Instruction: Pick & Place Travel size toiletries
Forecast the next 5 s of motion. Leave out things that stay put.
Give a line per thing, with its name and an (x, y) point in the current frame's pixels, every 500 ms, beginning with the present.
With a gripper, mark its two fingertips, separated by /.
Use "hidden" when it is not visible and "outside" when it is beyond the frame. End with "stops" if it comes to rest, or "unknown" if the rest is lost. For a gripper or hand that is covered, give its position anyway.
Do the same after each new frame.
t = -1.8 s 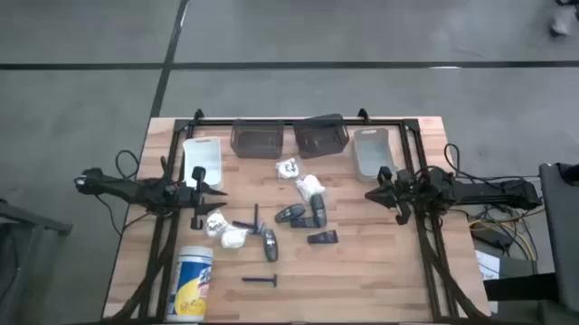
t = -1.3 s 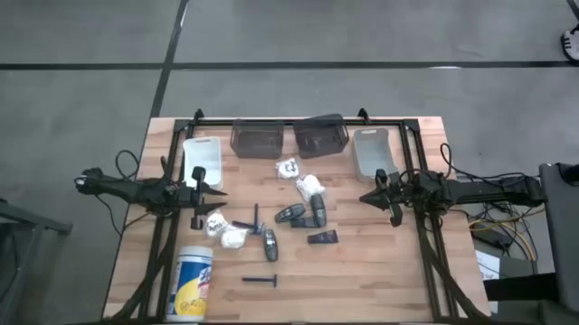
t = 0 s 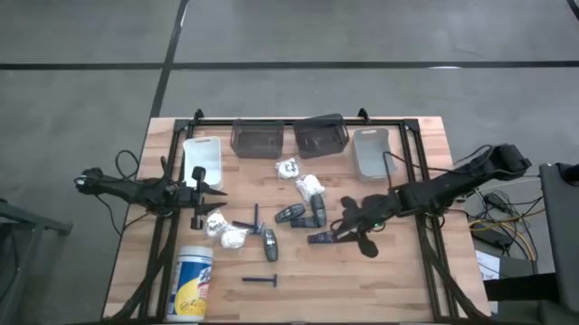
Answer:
dark navy toiletry tube: (323, 237) (323, 237) (323, 237) (323, 237) (322, 237) (322, 237) (320, 237) (316, 240) (309, 242) (304, 244) (300, 235)
robot's right gripper: (336, 242)/(334, 237) (334, 251)/(331, 241) (333, 249)/(331, 240) (332, 247)/(329, 236) (330, 243)/(327, 230) (325, 243)/(323, 232) (324, 240)/(322, 234) (321, 239)/(321, 239) (313, 245)/(312, 245) (307, 248)/(307, 247) (305, 239)/(305, 239)

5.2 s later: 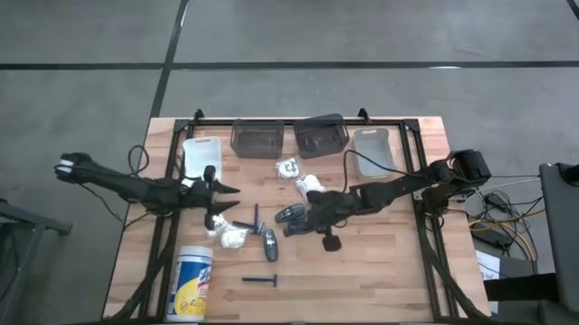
dark navy toiletry tube: (299, 228) (290, 215) (290, 213) (290, 213) (285, 211) (282, 206) (279, 200) (279, 198) (279, 197) (298, 184) (332, 150)
robot's left gripper: (243, 194)/(243, 205) (272, 201)/(273, 216) (287, 206)/(287, 221) (289, 208)/(289, 217) (284, 205)/(285, 214) (267, 195)/(268, 204) (274, 194)/(275, 203) (274, 195)/(275, 204) (274, 193)/(276, 202) (275, 192)/(277, 209) (275, 198)/(276, 216)
robot's right gripper: (303, 230)/(302, 230) (296, 214)/(296, 214) (295, 213)/(295, 212) (294, 213)/(294, 212) (302, 215)/(301, 209) (305, 201)/(302, 189) (292, 199)/(290, 186) (292, 196)/(291, 189) (293, 195)/(292, 195) (304, 190)/(304, 190) (339, 150)/(339, 150)

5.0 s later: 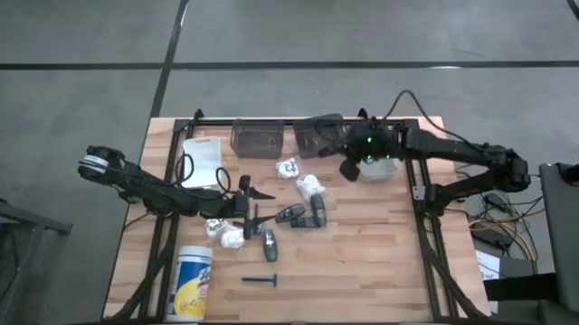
dark navy toiletry tube: (332, 150) (354, 129) (372, 131) (378, 137) stops
robot's left gripper: (275, 198)/(276, 216) (271, 216)/(267, 233) (264, 215)/(259, 232) (263, 215)/(259, 232) (263, 215)/(259, 232) (264, 215)/(260, 232) (264, 215)/(259, 232) (264, 215)/(260, 232) (267, 214)/(263, 231) (267, 215)/(264, 231) (277, 216)/(275, 233)
robot's right gripper: (339, 150)/(339, 150) (358, 130)/(358, 130) (374, 132)/(374, 132) (381, 135)/(381, 134) (384, 137)/(384, 137) (383, 138)/(386, 136) (380, 135)/(388, 129) (383, 124)/(393, 118) (368, 127)/(375, 119) (346, 166)/(348, 156) (344, 203)/(343, 194)

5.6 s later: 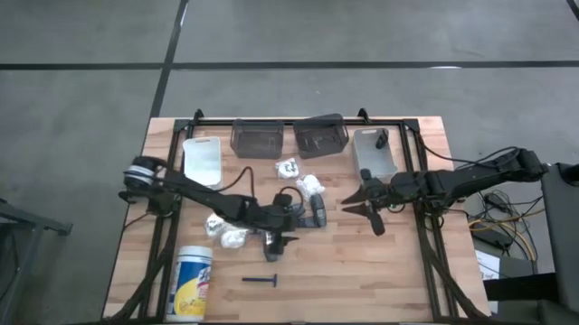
dark navy toiletry tube: (305, 222) (305, 222) (305, 222) (304, 223) (302, 226) (301, 227) (301, 227) (302, 227) (303, 226) (300, 224) (292, 222)
dark gray roll-on deodorant: (290, 213) hidden hidden hidden hidden hidden hidden hidden (278, 201) stops
robot's left gripper: (301, 221)/(299, 237) (296, 212)/(296, 227) (297, 214)/(297, 229) (296, 219)/(296, 226) (292, 221)/(291, 230) (288, 222)/(287, 229) (292, 218)/(291, 232) (293, 220)/(293, 235) (294, 220)/(295, 229) (292, 220)/(293, 228) (282, 219)/(283, 227)
robot's right gripper: (343, 210)/(342, 205) (337, 213)/(337, 209) (332, 216)/(331, 209) (330, 218)/(329, 209) (328, 220)/(327, 209) (328, 221)/(326, 212) (327, 221)/(325, 214) (322, 222)/(321, 216) stops

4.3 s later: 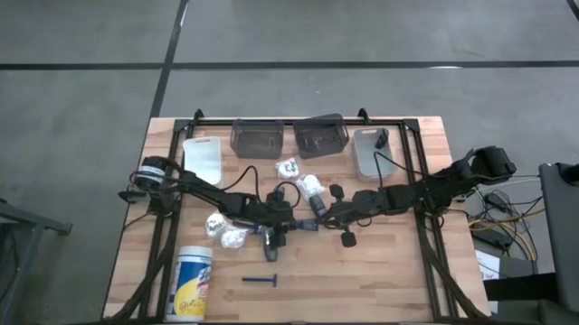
dark navy toiletry tube: (303, 225) (296, 223) (287, 220) (285, 221) (286, 218) (285, 219) (285, 215) (297, 204) (323, 182) (358, 153) (387, 143)
robot's left gripper: (294, 220)/(295, 228) (287, 218)/(287, 225) (275, 216)/(275, 223) (272, 218)/(272, 225) (273, 214)/(273, 221) (275, 212)/(274, 219) (277, 205)/(276, 218) (279, 197)/(277, 212) (278, 199)/(276, 214) (275, 202)/(272, 217) (259, 203)/(256, 217)
robot's right gripper: (317, 223)/(317, 221) (319, 223)/(318, 218) (317, 225)/(314, 214) (306, 224)/(303, 212) (295, 222)/(293, 214) (299, 218)/(299, 217) (300, 217)/(300, 217) (311, 203)/(311, 203) (333, 181)/(333, 181) (366, 153)/(366, 153) (393, 141)/(393, 141)

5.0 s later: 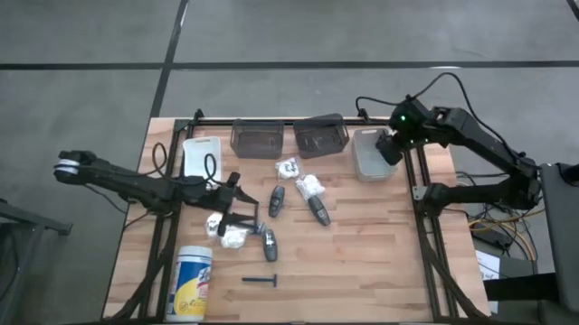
robot's right gripper: (393, 141)/(393, 141) (392, 146)/(392, 146) (388, 150)/(388, 150) (383, 149)/(383, 149) (385, 148)/(385, 148) (383, 149)/(387, 146) (380, 137)/(386, 132) (365, 145)/(369, 139) (343, 185)/(342, 179) (333, 209)/(333, 207) (314, 215)/(313, 209)

